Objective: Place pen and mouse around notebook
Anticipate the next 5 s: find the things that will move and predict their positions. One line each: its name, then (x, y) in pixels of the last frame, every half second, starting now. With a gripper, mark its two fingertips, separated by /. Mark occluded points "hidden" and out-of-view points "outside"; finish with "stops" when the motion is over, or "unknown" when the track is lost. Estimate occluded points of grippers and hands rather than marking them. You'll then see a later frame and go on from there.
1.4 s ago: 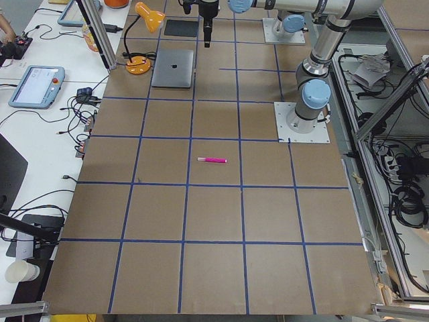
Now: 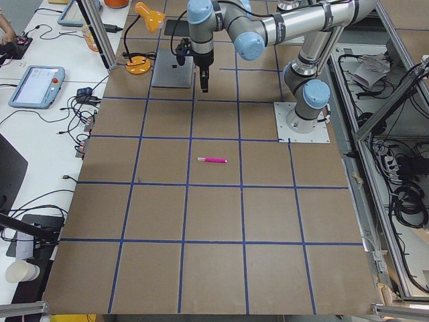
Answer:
pink pen: (212, 160) (212, 160) (212, 160) (212, 160) (212, 148) (212, 132) (211, 117) (212, 100) (213, 84) (215, 68) (216, 69)
white computer mouse: hidden (212, 7) (212, 7) (212, 7) (212, 7) (212, 7) (212, 7) (203, 8) (195, 8) (187, 9) (184, 15)
right gripper: (204, 93)/(204, 89) (206, 135)/(206, 131) (209, 161)/(209, 156) (210, 166)/(210, 161) (211, 153)/(211, 149) (213, 136)/(212, 132) (215, 119)/(213, 116) (216, 102)/(213, 100) (216, 84)/(213, 83) (217, 68)/(213, 68) (219, 65)/(215, 65)
left gripper: outside outside outside (210, 6)/(210, 3) (210, 7)/(210, 4) (210, 8)/(210, 5) (210, 9)/(210, 6) (202, 11)/(202, 7) (194, 12)/(194, 8) (186, 14)/(186, 10) (183, 19)/(183, 15)

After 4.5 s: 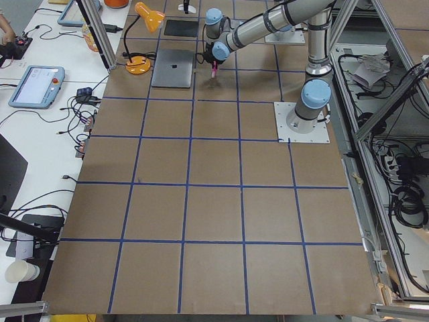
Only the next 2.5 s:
white computer mouse: (187, 9) (184, 15) (181, 21) (180, 24) stops
right gripper: (217, 68)/(213, 68) (219, 65)/(215, 65) (221, 62)/(216, 62) (220, 58)/(216, 57) (216, 52)/(213, 50) (208, 51)/(206, 48)
left gripper: (186, 13)/(186, 9) (183, 19)/(183, 15) (179, 24)/(180, 20) (178, 24)/(178, 20) (178, 20)/(178, 16) (182, 18)/(182, 14)

